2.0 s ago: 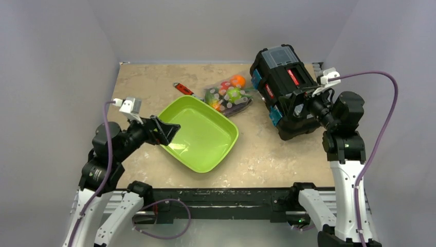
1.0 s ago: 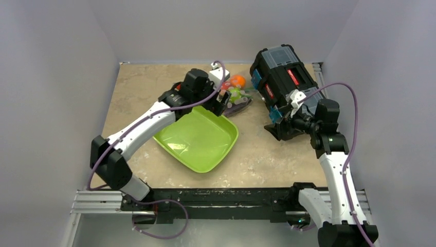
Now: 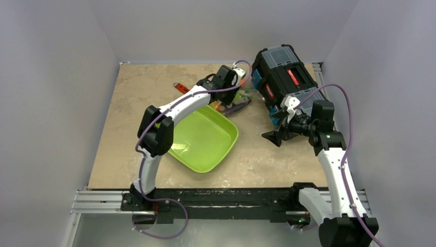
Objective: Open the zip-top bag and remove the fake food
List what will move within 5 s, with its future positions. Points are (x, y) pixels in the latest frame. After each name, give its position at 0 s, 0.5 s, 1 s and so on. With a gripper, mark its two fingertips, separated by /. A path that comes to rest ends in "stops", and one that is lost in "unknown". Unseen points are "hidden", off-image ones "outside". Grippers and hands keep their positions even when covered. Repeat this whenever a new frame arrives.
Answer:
green plastic tray: (198, 134) (198, 134) (194, 137) (192, 139) (192, 139) (189, 137) (171, 132) (147, 136) stops
clear zip-top bag of fake food: (230, 95) (230, 94) (230, 103) (230, 108) (230, 109) (229, 109) (229, 111) (233, 117) (224, 137) (220, 142) (218, 138)
fake orange fruit: (238, 82) (239, 82) (238, 92) (237, 99) (237, 99) (238, 99) (245, 104) (252, 116) (243, 140) (240, 147) (239, 146)
robot's left gripper: (225, 95)/(231, 99) (226, 99)/(226, 99) (225, 77)/(225, 77) (223, 84)/(223, 85) (203, 129)/(212, 135) (215, 152)/(226, 162) (204, 147)/(204, 147) (180, 137)/(191, 140) (186, 141)/(196, 151) (197, 149)/(206, 156) (205, 164)/(213, 162)
robot's right gripper: (262, 134)/(271, 116) (261, 135)/(269, 118) (260, 134)/(267, 118) (260, 123)/(267, 107) (247, 123)/(254, 106) (249, 116)/(249, 116) (244, 112)/(244, 112) (238, 112)/(238, 112) (217, 150)/(217, 141) (239, 170)/(232, 149) (231, 174)/(227, 163)

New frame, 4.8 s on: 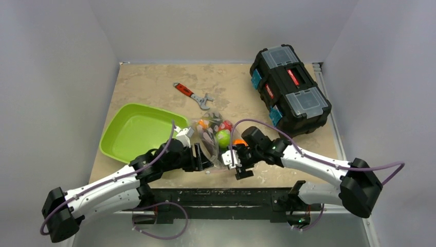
clear zip-top bag of fake food: (218, 139) (218, 138) (219, 128) (221, 120) (224, 119) (225, 121) (225, 122) (230, 124) stops
fake orange fruit: (240, 146) (238, 147) (241, 130) (241, 116) (241, 112) (241, 111) (240, 112) hidden (248, 124) stops
robot's left gripper: (204, 164)/(212, 163) (207, 164)/(213, 161) (201, 152)/(210, 158) (207, 129)/(216, 146) (205, 113)/(216, 131) (210, 108)/(218, 120) (222, 121)/(222, 122) (225, 128)/(225, 128) (227, 133)/(227, 133) stops
robot's right gripper: (235, 175)/(230, 158) (227, 167)/(227, 167) (235, 143)/(235, 143) (238, 116)/(238, 116) (239, 109)/(239, 109) (239, 111)/(239, 111) (239, 113)/(239, 113) (233, 133)/(232, 119) (222, 137)/(219, 127) stops

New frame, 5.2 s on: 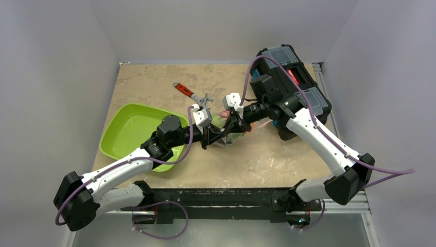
robot's left gripper: (227, 134)/(227, 134) (226, 134)/(226, 134) (223, 135)/(223, 135) (222, 135)/(222, 135) (221, 135)/(221, 135) (222, 129)/(226, 145) (229, 129)/(231, 135) (229, 133)/(229, 133) (221, 130)/(221, 130) (217, 131)/(217, 131) (215, 131)/(215, 131)
robot's right gripper: (223, 132)/(222, 131) (226, 131)/(226, 131) (228, 131)/(228, 131) (230, 131)/(230, 131) (233, 131)/(233, 131) (234, 131)/(234, 131) (235, 133)/(235, 133) (235, 133)/(235, 133) (243, 128)/(243, 128) (249, 125)/(249, 125) (253, 125)/(253, 125)

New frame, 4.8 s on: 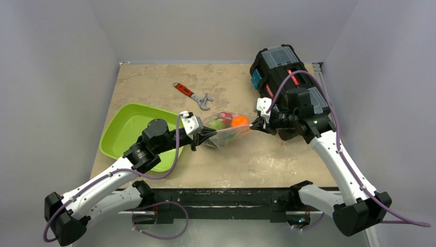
clear zip-top bag of fake food: (229, 129) (230, 129) (231, 130) (232, 130) (233, 132) (234, 133) (234, 134) (233, 133) (232, 133) (233, 123) (229, 83)
fake orange fruit: (240, 123) (240, 124) (242, 125) (242, 126) (243, 128) (244, 130) (243, 130) (243, 130) (242, 130) (240, 118) (230, 84)
robot's left gripper: (216, 132)/(216, 132) (215, 131)/(215, 131) (214, 131)/(214, 131) (214, 132)/(214, 132) (221, 137)/(221, 137) (221, 138)/(221, 138) (221, 139)/(221, 139) (221, 139)/(221, 139) (221, 138)/(221, 138) (210, 125)/(219, 141) (189, 128)/(204, 138)
robot's right gripper: (251, 126)/(251, 126) (258, 124)/(258, 124) (267, 123)/(267, 123) (271, 125)/(271, 124) (256, 143)/(254, 127) (241, 132)/(241, 124) (241, 134)/(241, 127) (243, 137)/(242, 130) (244, 138)/(243, 136) (239, 110)/(239, 110) (227, 50)/(227, 50)

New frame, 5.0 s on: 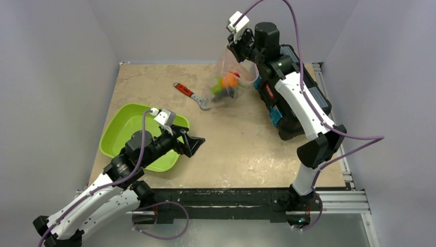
clear zip-top bag of fake food: (229, 80) (227, 104) (226, 115) (225, 117) (225, 117) (226, 116) (226, 115) stops
fake orange fruit: (230, 81) (228, 99) (227, 121) (228, 125) stops
robot's left gripper: (189, 129)/(203, 138) (192, 134)/(205, 141) (216, 147)/(223, 152) (219, 141)/(228, 144) (217, 132)/(227, 134) (222, 127)/(233, 128) (219, 128)/(231, 125) (218, 126)/(227, 120) (222, 125)/(231, 118) (225, 121)/(228, 117) (224, 124)/(228, 120)
robot's right gripper: (228, 45)/(228, 45) (231, 93)/(231, 93) (225, 124)/(225, 124) (220, 121)/(220, 121) (221, 120)/(221, 120) (221, 120)/(221, 120) (222, 119)/(222, 119) (223, 119)/(223, 119) (223, 119)/(223, 119) (225, 121)/(225, 121) (228, 119)/(228, 119)

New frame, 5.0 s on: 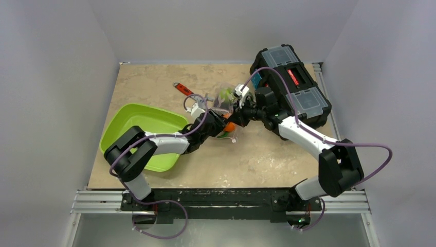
fake orange fruit: (228, 124) (228, 129) (226, 132) (218, 138) (207, 142) (194, 144) (182, 141) (174, 135) (169, 134) (167, 143) (164, 147)
robot's left gripper: (224, 124)/(229, 120) (223, 130)/(228, 126) (218, 132)/(223, 130) (210, 137)/(216, 136) (199, 141)/(205, 142) (185, 143)/(192, 144) (174, 140)/(181, 139) (165, 136)/(172, 134) (160, 136)/(167, 133) (159, 142)/(167, 137) (157, 144)/(172, 136)

